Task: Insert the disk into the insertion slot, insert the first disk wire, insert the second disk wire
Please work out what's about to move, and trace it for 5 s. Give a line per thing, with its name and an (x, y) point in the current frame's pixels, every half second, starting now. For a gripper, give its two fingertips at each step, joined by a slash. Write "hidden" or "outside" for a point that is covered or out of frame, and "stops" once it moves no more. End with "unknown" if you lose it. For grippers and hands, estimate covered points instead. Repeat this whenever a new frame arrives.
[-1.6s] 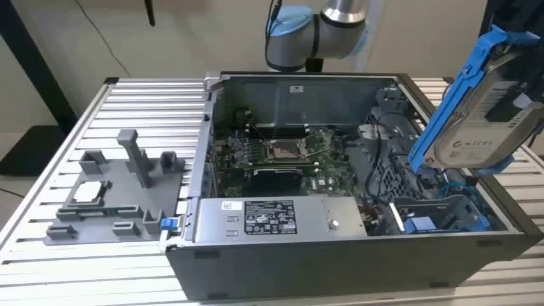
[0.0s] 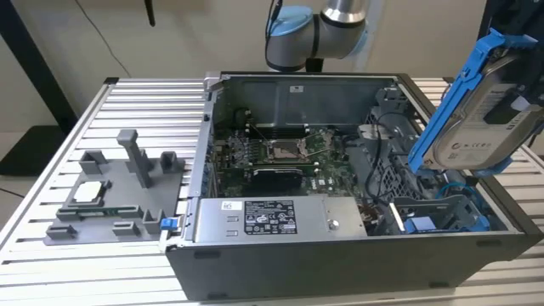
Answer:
hard disk in blue caddy: (487, 111) (482, 120) (477, 128) (472, 135) (470, 140) (467, 145) (464, 149) (462, 154) (461, 155) (460, 156) (459, 159)
gripper: (485, 115)/(485, 115) (482, 122)/(482, 122) (479, 131)/(479, 131) (476, 139)/(476, 139) (472, 145)/(472, 145) (469, 150)/(469, 150) (467, 152)/(467, 152) (466, 154)/(466, 154) (465, 155)/(465, 155) stops

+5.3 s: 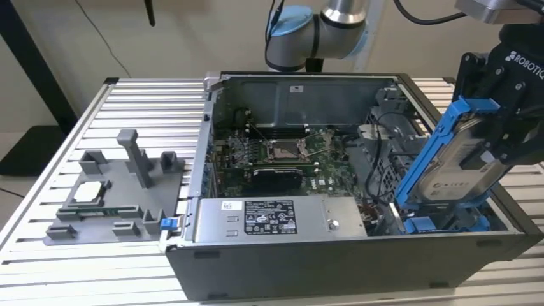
hard disk in blue caddy: (459, 164) (458, 168) (457, 171) (455, 173) (454, 174) (453, 175) (452, 176) (451, 178) (450, 181) (448, 184) (446, 189)
gripper: (461, 160)/(461, 160) (463, 163)/(463, 163) (463, 166)/(463, 166) (462, 168)/(462, 168) (460, 169)/(460, 169) (458, 170)/(458, 170) (457, 171)/(457, 171) (456, 172)/(456, 172) (455, 173)/(455, 173) (453, 176)/(453, 176) (450, 180)/(450, 180)

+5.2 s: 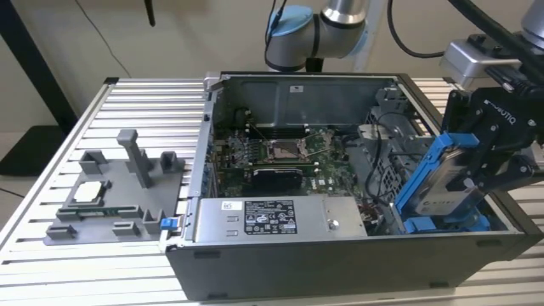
hard disk in blue caddy: (445, 191) (442, 197) (438, 203) (433, 210) (428, 217) (424, 224) stops
gripper: (448, 182)/(448, 182) (445, 186)/(445, 186) (441, 191)/(441, 191) (431, 163)/(462, 213) (434, 156)/(469, 209) (439, 147)/(476, 200) (438, 141)/(476, 194) (431, 137)/(467, 188) (424, 129)/(458, 177) stops

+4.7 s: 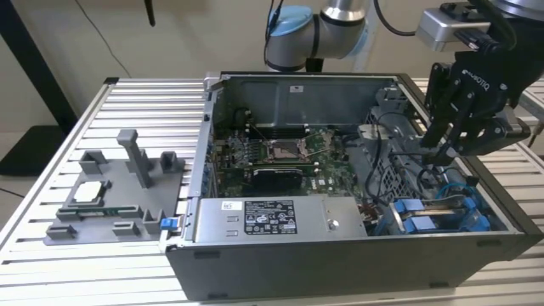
gripper: (423, 126)/(455, 173) (424, 127)/(457, 173) (423, 128)/(455, 174) (421, 130)/(452, 176) (419, 131)/(450, 177) (419, 131)/(450, 177) (419, 131)/(450, 177) (428, 157)/(430, 160) stops

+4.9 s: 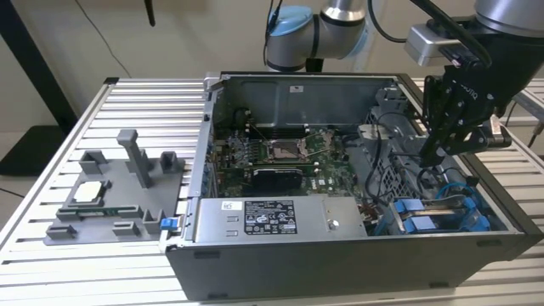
black disk wire: (420, 157) (420, 157) (420, 158) (421, 159) (423, 160) (424, 161) (425, 163) (426, 165) (427, 166) (429, 168) (430, 170)
gripper: (428, 159)/(428, 159) (428, 159)/(428, 159) (428, 159)/(428, 159) (430, 161)/(430, 161) (433, 162)/(433, 162) (435, 164)/(435, 164) (438, 166)/(438, 166) (440, 168)/(440, 168) (444, 172)/(444, 172) (447, 178)/(447, 178) (450, 184)/(450, 184)

